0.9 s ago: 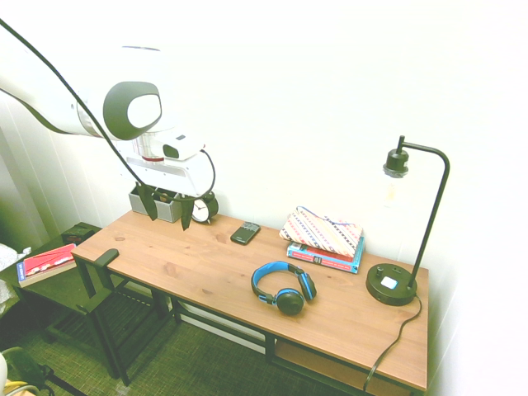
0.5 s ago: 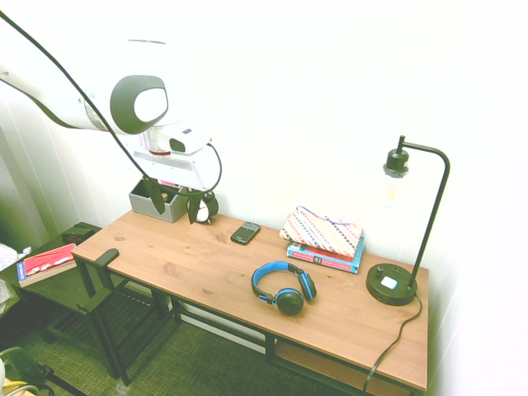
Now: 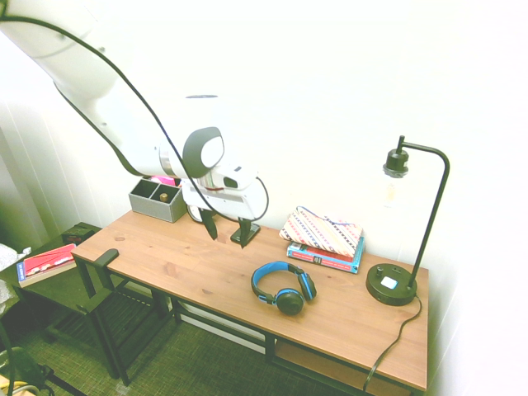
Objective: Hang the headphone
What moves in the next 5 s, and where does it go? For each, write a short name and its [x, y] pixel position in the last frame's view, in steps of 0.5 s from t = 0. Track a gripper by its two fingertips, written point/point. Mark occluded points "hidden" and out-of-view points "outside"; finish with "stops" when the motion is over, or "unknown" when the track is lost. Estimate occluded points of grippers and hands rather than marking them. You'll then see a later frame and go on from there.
black and blue headphones: [284, 288] [284, 288] [284, 288] [283, 284] [279, 272] [253, 248] [169, 247] [103, 258] [88, 285] [92, 304] [93, 309]
gripper: [244, 245]/[217, 238] [261, 270]/[235, 262] [268, 274]/[243, 266] [266, 276]/[251, 271] [258, 272]/[257, 272] [226, 240]/[225, 239] [126, 219]/[125, 219] [51, 251]/[50, 251] [47, 285]/[46, 285] [69, 296]/[68, 296] [72, 298]/[71, 298]

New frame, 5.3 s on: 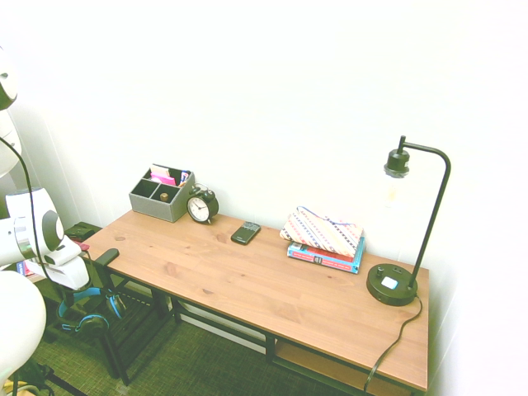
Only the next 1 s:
black and blue headphones: [92, 312] [98, 317] [104, 325]
gripper: [71, 303]/[70, 303] [75, 302]/[71, 300] [59, 288]/[41, 283]

